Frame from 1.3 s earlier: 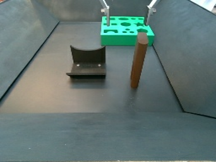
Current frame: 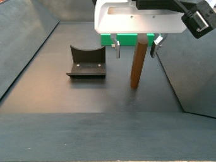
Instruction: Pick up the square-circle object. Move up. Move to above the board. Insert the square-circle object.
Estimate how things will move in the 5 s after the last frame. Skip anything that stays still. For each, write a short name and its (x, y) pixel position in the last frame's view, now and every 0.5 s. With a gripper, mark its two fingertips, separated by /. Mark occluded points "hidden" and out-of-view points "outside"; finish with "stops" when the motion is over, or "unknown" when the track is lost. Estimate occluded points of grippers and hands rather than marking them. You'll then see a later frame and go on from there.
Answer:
brown square-circle peg: (139, 60) (138, 59) (136, 59) (135, 58) (136, 48) (135, 32) (135, 17) (133, 8) (129, 4) hidden hidden
gripper: (120, 57)/(149, 56) (126, 56)/(144, 55) (128, 54)/(141, 54) (128, 54)/(142, 54) (129, 42)/(144, 42) (128, 24)/(144, 23) outside outside outside outside outside

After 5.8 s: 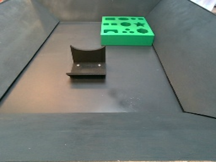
brown square-circle peg: hidden hidden hidden (125, 3) (131, 4) (136, 4) (139, 4) (139, 5) stops

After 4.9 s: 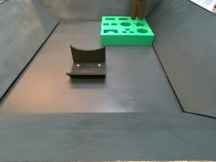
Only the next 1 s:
brown square-circle peg: (139, 6) (140, 7) (137, 10)
gripper: outside (139, 1)/(140, 3) (136, 6)/(137, 8)

